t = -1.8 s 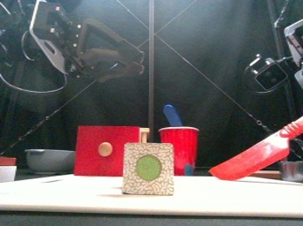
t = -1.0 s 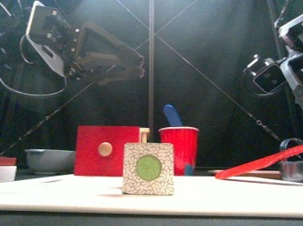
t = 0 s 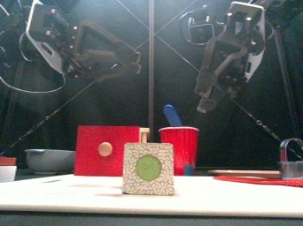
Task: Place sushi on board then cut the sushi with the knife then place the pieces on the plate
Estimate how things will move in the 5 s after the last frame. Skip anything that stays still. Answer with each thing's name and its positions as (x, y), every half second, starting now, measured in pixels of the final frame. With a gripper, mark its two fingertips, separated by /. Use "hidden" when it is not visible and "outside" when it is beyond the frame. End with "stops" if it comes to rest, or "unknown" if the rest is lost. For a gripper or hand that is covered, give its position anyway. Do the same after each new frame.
sushi piece with green centre: hidden hidden hidden hidden hidden (227, 133) (234, 148) (224, 162) (221, 166) stops
robot's left gripper: (124, 66)/(119, 53) (107, 77)/(103, 67) (97, 81)/(93, 71) (94, 86)/(90, 77) (94, 87)/(89, 78) (94, 87)/(89, 78) (97, 81)/(92, 71) (97, 77)/(91, 67) (97, 79)/(91, 69) (97, 82)/(93, 72) (95, 88)/(91, 79)
robot's right gripper: (200, 85)/(202, 103) (180, 114)/(176, 126) (152, 140)/(153, 147) (151, 142)/(152, 146) (167, 122)/(167, 129) (230, 122)/(235, 128) (227, 139)/(238, 142) (216, 143)/(235, 148) (223, 121)/(237, 130) (200, 108)/(201, 122) (150, 120)/(155, 130)

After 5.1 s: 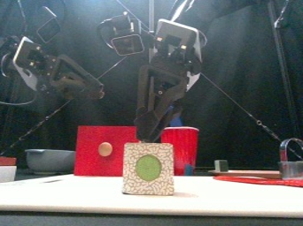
sushi piece with red centre: hidden hidden hidden hidden (235, 145) (236, 155) (238, 166) stops
robot's left gripper: (94, 90)/(91, 82) (93, 93)/(89, 85) (89, 99)/(87, 92) (87, 101)/(85, 95) (88, 101)/(86, 94) (88, 101)/(86, 94) (88, 103)/(86, 97) (90, 105)/(87, 99) (96, 98)/(94, 90) (97, 98)/(97, 90) (95, 100)/(94, 93)
robot's right gripper: (147, 121)/(152, 131) (146, 137)/(153, 143) (150, 144)/(154, 148) (191, 135)/(194, 140) (239, 132)/(248, 136) (232, 150)/(244, 153) (230, 152)/(247, 155) (231, 137)/(245, 142) (227, 98)/(226, 115) (175, 109)/(176, 125) (156, 125)/(160, 137)

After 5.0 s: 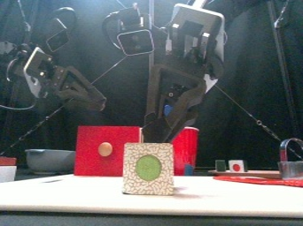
sushi piece with red centre: hidden hidden (185, 157) (245, 141) (268, 148) (263, 154) (261, 162) (262, 166) stops
robot's left gripper: (95, 100)/(94, 93) (94, 102)/(94, 95) (92, 104)/(92, 98) (92, 105)/(92, 99) (91, 108)/(91, 102) (91, 109)/(91, 103) (90, 109)/(90, 104) (90, 110)/(90, 104) (91, 109)/(91, 103) (93, 107)/(94, 101) (93, 107)/(94, 101)
robot's right gripper: (156, 125)/(160, 137) (157, 142)/(162, 150) (183, 135)/(184, 138) (245, 131)/(247, 135) (268, 142)/(278, 145) (257, 146)/(270, 149) (252, 152)/(270, 157) (242, 128)/(257, 136) (237, 90)/(239, 111) (178, 78)/(178, 104) (162, 93)/(163, 119)

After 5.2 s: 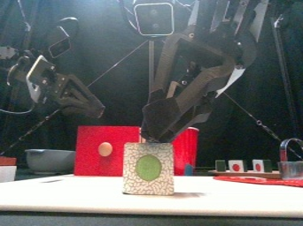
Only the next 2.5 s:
sushi piece with green centre: (149, 169) (150, 167) (206, 153) (263, 138) (280, 150) (277, 163)
robot's left gripper: (93, 107)/(94, 101) (93, 108)/(93, 102) (91, 109)/(91, 104) (91, 110)/(91, 104) (89, 115)/(89, 111) (92, 115)/(91, 111)
robot's right gripper: (163, 103)/(163, 127) (168, 130)/(170, 142) (209, 109)/(210, 113) (265, 118)/(269, 120) (278, 140)/(289, 140) (269, 149)/(286, 153)

